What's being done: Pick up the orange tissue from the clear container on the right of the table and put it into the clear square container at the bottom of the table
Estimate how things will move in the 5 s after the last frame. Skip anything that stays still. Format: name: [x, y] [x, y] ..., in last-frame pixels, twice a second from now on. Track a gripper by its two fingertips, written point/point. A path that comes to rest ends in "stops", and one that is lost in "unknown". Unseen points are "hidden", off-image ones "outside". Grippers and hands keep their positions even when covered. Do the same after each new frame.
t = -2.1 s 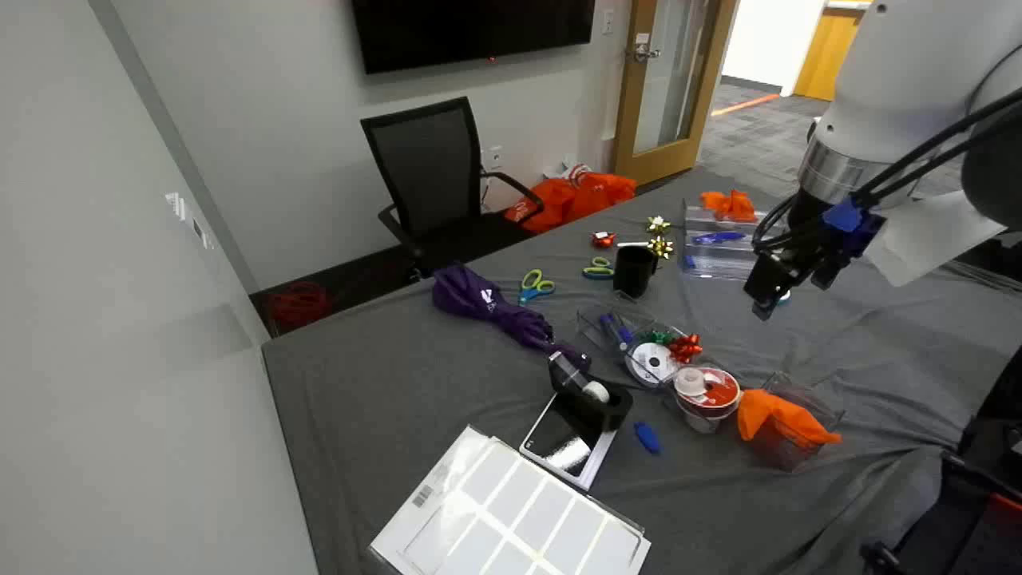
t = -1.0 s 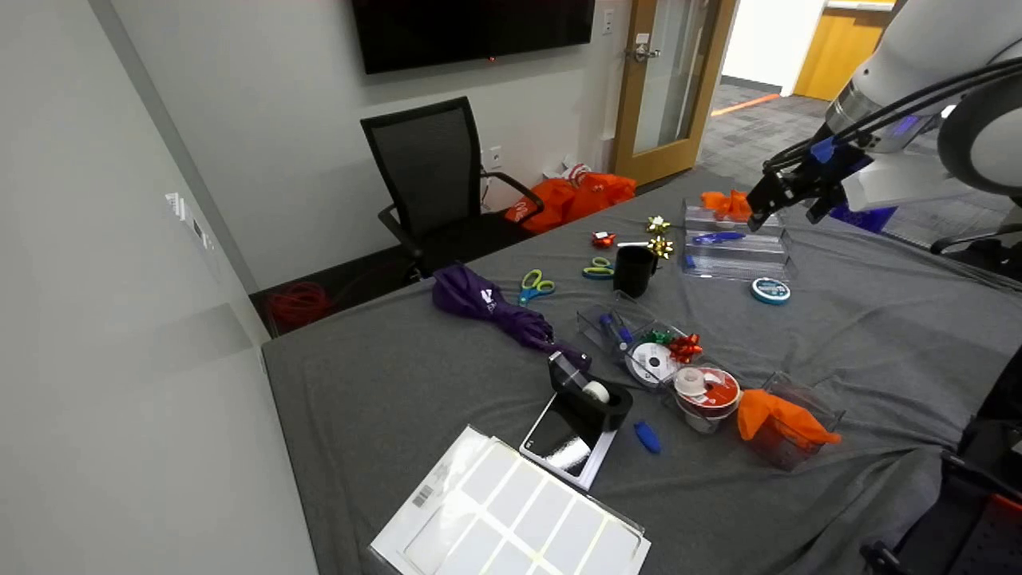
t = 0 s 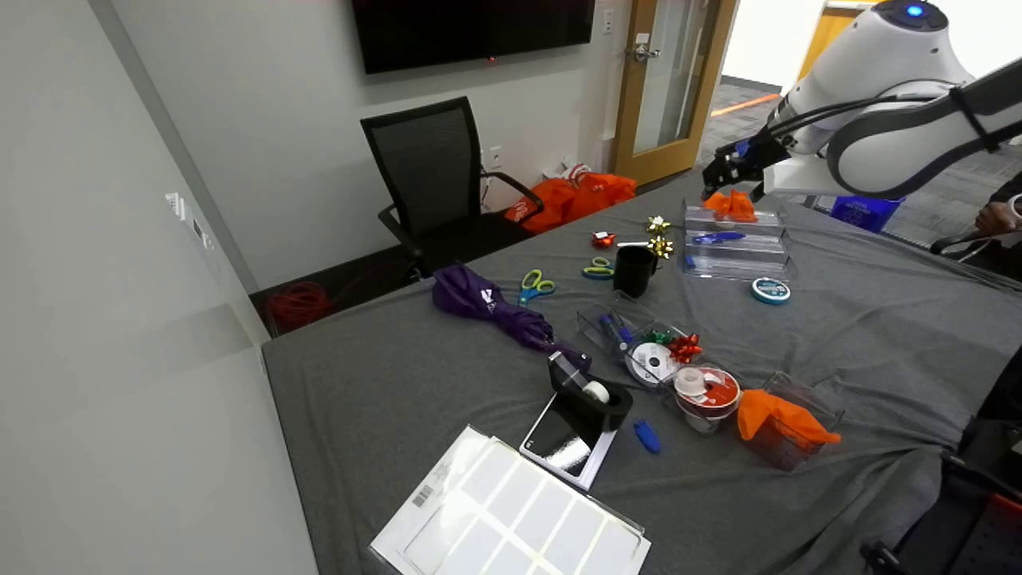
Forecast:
gripper: [750, 196]/[707, 195] [742, 194]/[700, 193] [746, 188]/[704, 184] [768, 165]/[725, 161] [763, 175]/[723, 172] [758, 178]/[720, 173] [755, 181]/[717, 176] [760, 192]/[723, 189] [765, 196]/[729, 194] [753, 205]/[728, 203] [741, 205]/[735, 205]

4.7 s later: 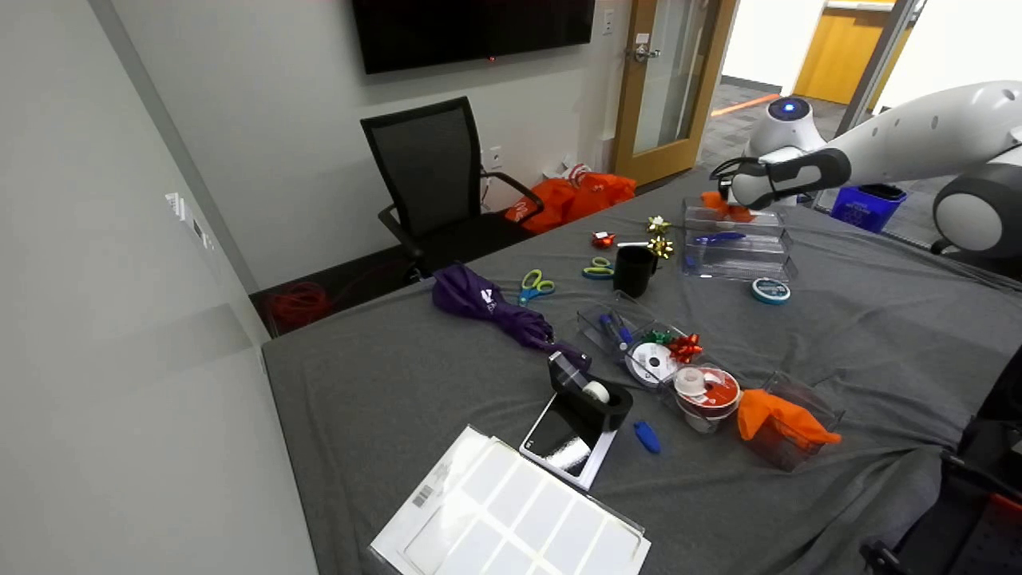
orange tissue: [728, 206] [728, 202] [716, 203] [704, 204] [742, 227] [764, 236] [776, 263] [789, 302] [817, 352] [824, 383] [813, 395]
gripper: [746, 206]/[731, 205] [737, 200]/[736, 200] [732, 174]/[731, 174] [712, 189]/[711, 189] [748, 224]/[747, 224] [780, 228]/[780, 228] [776, 244]/[776, 244] [791, 284]/[791, 284] [821, 342]/[822, 343] [829, 362]/[830, 363] [806, 372]/[807, 373]

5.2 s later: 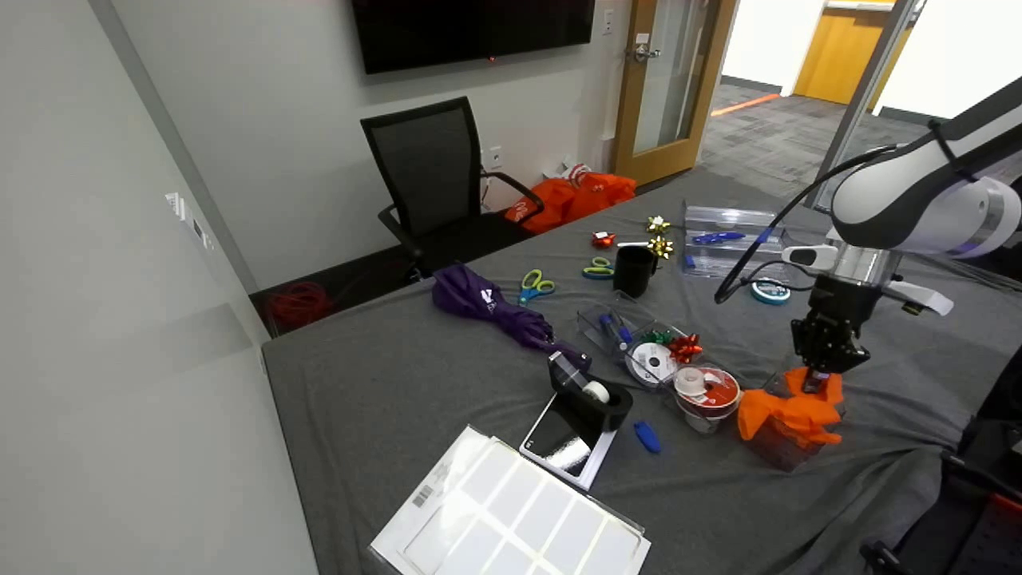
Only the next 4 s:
orange tissue: [811, 402] [828, 419] [819, 416] [817, 412] [816, 409] [817, 406] stops
gripper: [807, 387]/[808, 388] [825, 418]/[826, 419] [820, 417]/[821, 417] [807, 405]/[815, 412] [800, 394]/[829, 417] [817, 384]/[863, 417] [826, 371]/[875, 405] [857, 367]/[913, 399] [921, 366]/[980, 396]

